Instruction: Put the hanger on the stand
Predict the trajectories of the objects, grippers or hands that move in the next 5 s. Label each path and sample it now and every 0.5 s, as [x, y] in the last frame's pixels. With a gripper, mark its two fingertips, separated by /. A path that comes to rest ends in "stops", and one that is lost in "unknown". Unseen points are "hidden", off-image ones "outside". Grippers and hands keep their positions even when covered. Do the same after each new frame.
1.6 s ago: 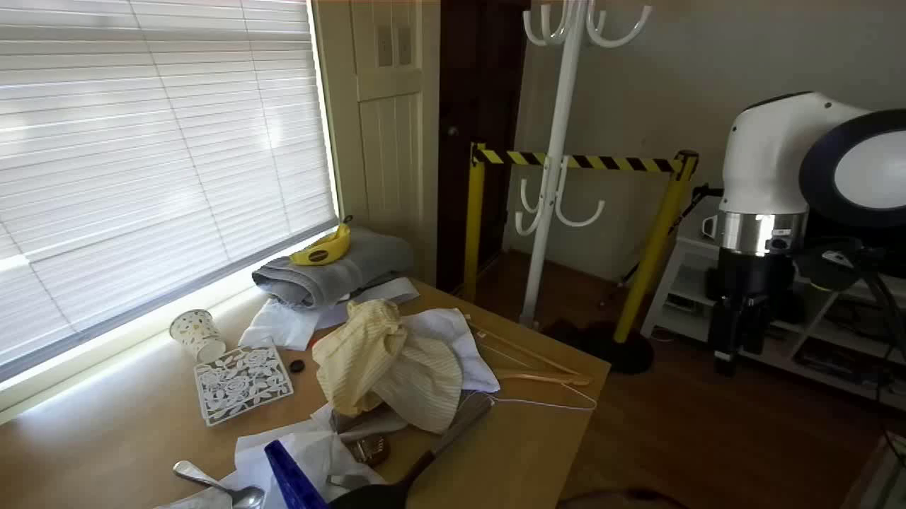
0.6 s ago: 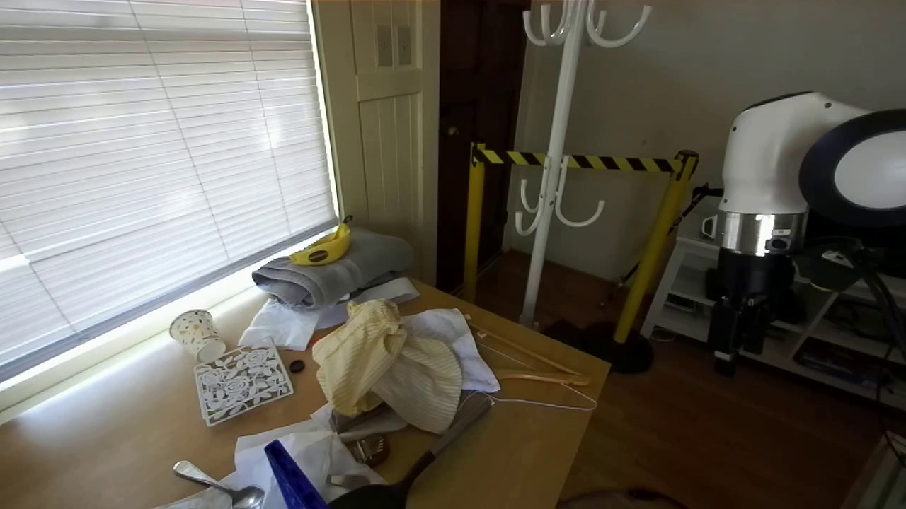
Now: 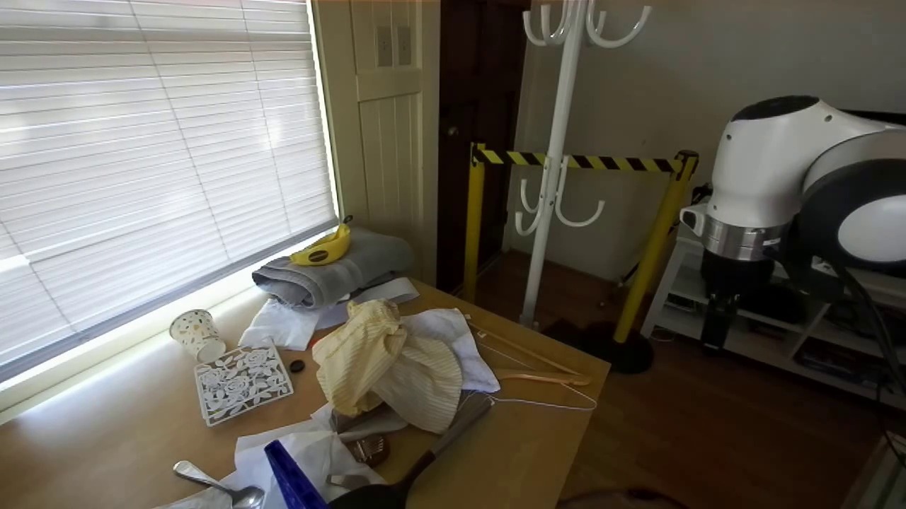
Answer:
gripper: [720, 317]/[708, 351] [694, 299]/[685, 334] [650, 277]/[643, 314] [593, 292]/[592, 325] [570, 322]/[572, 353] [562, 326]/[563, 357] [538, 344]/[542, 375] [528, 363]/[533, 394] [526, 365]/[528, 393] [524, 374]/[525, 386] [530, 373]/[530, 380]

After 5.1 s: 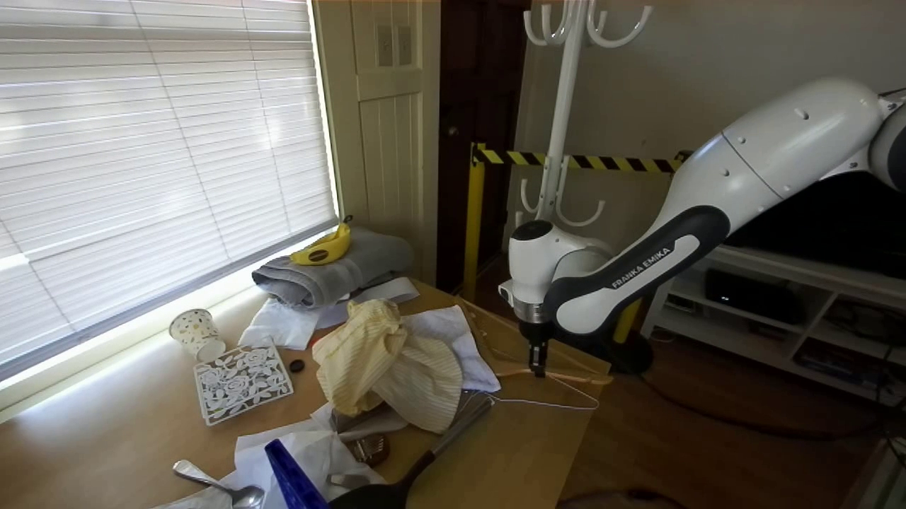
wooden hanger: [524, 353] [577, 338] [585, 342] [556, 342] [545, 342] [580, 343] [604, 341] [620, 327] [634, 265] [643, 218] [677, 169]
white wire hanger with clips: [515, 383] [535, 365] [538, 356] stops
gripper: [540, 368]/[540, 375] [591, 353]/[589, 360] [600, 350]/[595, 357] [572, 355]/[568, 362] [553, 358]/[551, 365] [592, 351]/[587, 357] [622, 351]/[614, 356] [619, 351]/[610, 354] [632, 295]/[623, 297] [636, 255]/[627, 257] [658, 220]/[648, 221]

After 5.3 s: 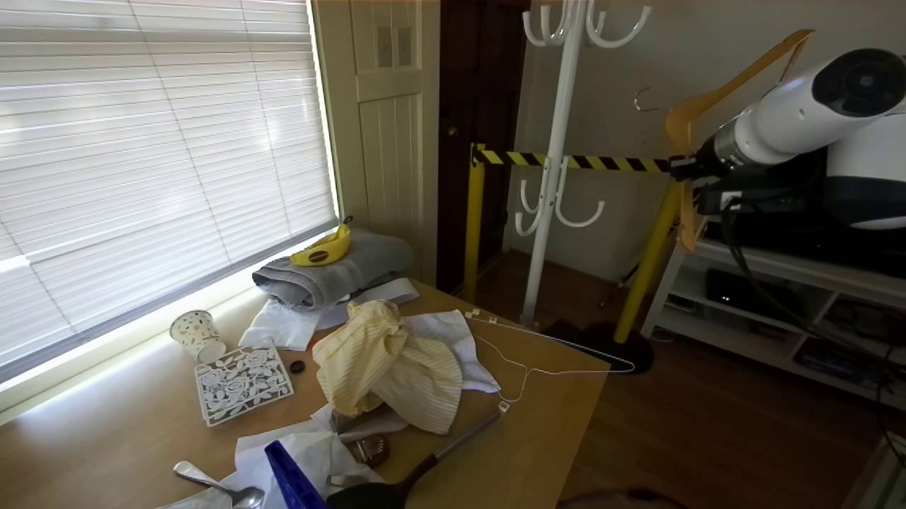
wooden hanger: [711, 122] [711, 94] [712, 67] [710, 43] [683, 66] [661, 81] [646, 86] [631, 91] [627, 89] [623, 98] [617, 113]
gripper: [687, 177]/[677, 177] [700, 134]/[689, 134] [708, 103]/[699, 99] [678, 78]/[672, 73] [648, 99]/[643, 93] [637, 105]/[633, 98] [625, 108]/[622, 101] [611, 105]/[608, 97] [608, 101]/[606, 92] [605, 106]/[604, 97] [604, 130]/[600, 117]

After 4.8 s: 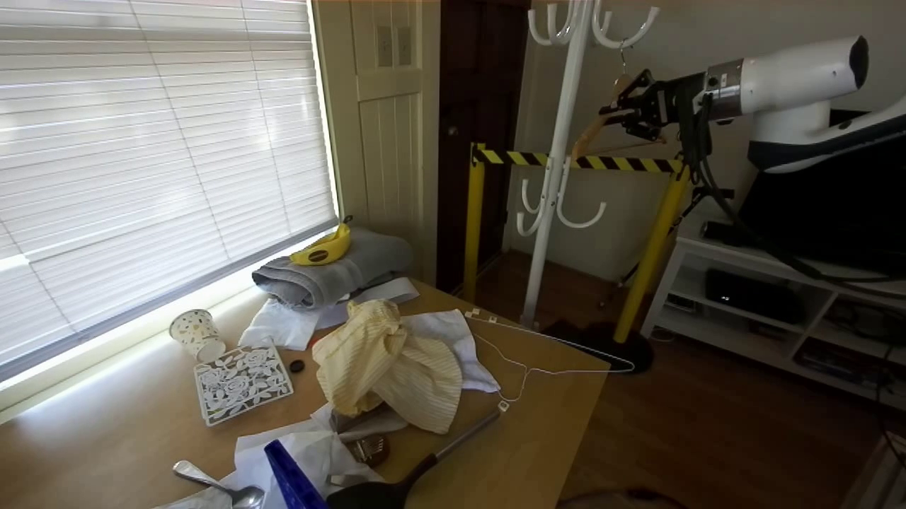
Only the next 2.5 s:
wooden hanger: [620, 110] [612, 117] [602, 123] [594, 123] [591, 118] [589, 116]
gripper: [602, 123]/[600, 115] [619, 152]/[607, 131] [635, 181]/[609, 159] [625, 189]/[600, 169] [594, 240]/[570, 226] unknown

